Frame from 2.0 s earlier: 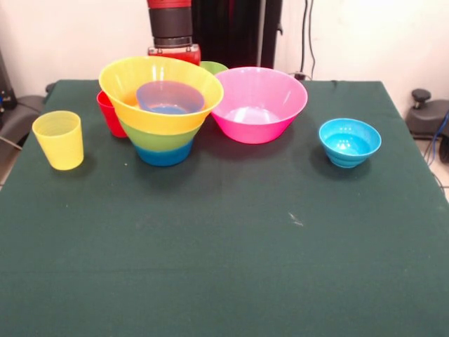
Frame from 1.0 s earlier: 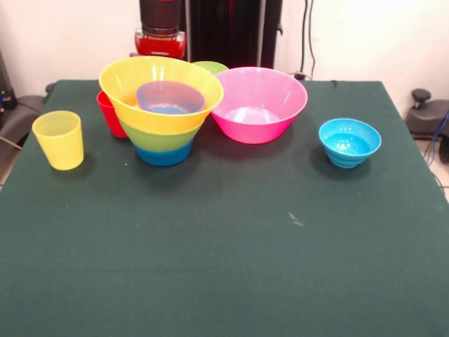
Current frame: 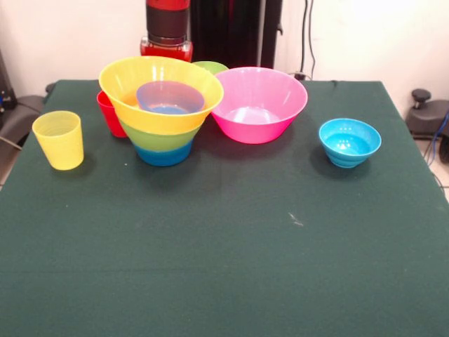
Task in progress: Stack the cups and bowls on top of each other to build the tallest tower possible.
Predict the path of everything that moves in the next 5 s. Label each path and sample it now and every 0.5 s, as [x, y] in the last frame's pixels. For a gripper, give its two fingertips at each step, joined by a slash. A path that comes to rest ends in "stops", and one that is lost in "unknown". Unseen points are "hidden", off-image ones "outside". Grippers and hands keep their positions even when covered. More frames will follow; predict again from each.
large orange-yellow bowl: [161, 97] [161, 97] [161, 97] [161, 97] [161, 99] [161, 104] [160, 111] [160, 114] [160, 118] [159, 122] [157, 127]
translucent blue bowl: [170, 104] [170, 104] [170, 104] [170, 104] [170, 106] [170, 111] [170, 118] [171, 121] [171, 125] [170, 130] [168, 136]
medium green bowl: [161, 128] [161, 128] [161, 128] [161, 128] [161, 129] [161, 134] [161, 140] [161, 143] [160, 146] [159, 151] [157, 156]
opaque blue bowl: [163, 145] [163, 145] [163, 145] [163, 146] [163, 146] [163, 151] [164, 156] [164, 158] [163, 159] [162, 163] [160, 167]
red cup: [117, 112] [117, 112] [117, 112] [117, 112] [117, 112] [117, 115] [117, 119] [117, 122] [114, 122] [109, 123] [104, 128]
gripper: [176, 95]/[158, 93] [175, 97]/[157, 95] [174, 98]/[156, 96] [173, 100]/[155, 98] [171, 103]/[152, 100] [171, 109]/[152, 106] [178, 120]/[158, 118] [179, 123]/[159, 120] [181, 127]/[161, 124] [176, 133]/[156, 130] [174, 138]/[153, 135]

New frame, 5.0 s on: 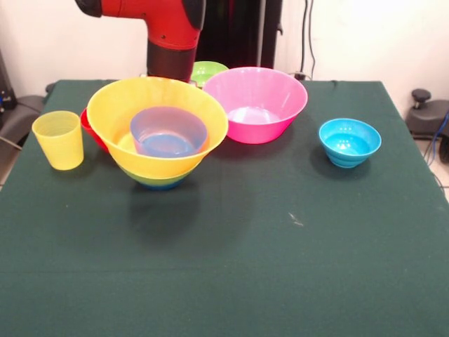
large orange-yellow bowl: [157, 127] [155, 133] [151, 140] [152, 143] [180, 150] [220, 203] [197, 208] [187, 212] stops
translucent blue bowl: [168, 136] [166, 141] [163, 149] [163, 153] [186, 160] [219, 220] [203, 217] [193, 221] [190, 221] stops
medium green bowl: [157, 156] [154, 160] [151, 166] [152, 168] [168, 171] [187, 191] hidden hidden hidden hidden hidden
opaque blue bowl: [160, 167] [157, 171] [154, 176] hidden hidden [169, 176] hidden hidden hidden hidden hidden
purple cup: hidden hidden hidden hidden hidden [151, 137] [150, 135] [149, 135] [146, 134] [145, 126] [146, 99]
gripper: [174, 138]/[153, 135] [173, 146]/[151, 143] [173, 154]/[151, 151] [172, 157]/[150, 155] [180, 159]/[158, 157] [180, 159]/[158, 157] [179, 158]/[157, 156] [179, 158]/[157, 156] [175, 157]/[154, 155] [171, 152]/[150, 148] [176, 86]/[157, 79]

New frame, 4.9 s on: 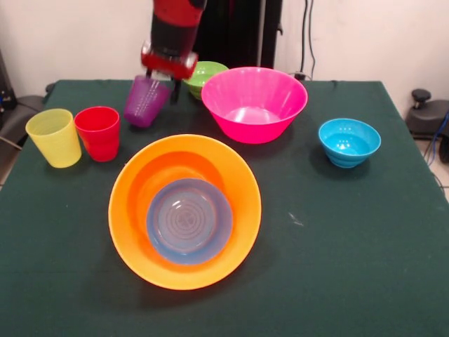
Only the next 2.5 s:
purple cup: [147, 101] [140, 93] [115, 90] [91, 90] [78, 89] [80, 89]
large pink bowl: [254, 105] [254, 105] [255, 105] [259, 107] [266, 110] [268, 111]
gripper: [170, 118]/[151, 112] [185, 36]/[168, 28] [189, 17]/[171, 8] [203, 52]/[185, 45] [218, 99]/[199, 95] [213, 99]/[194, 94]

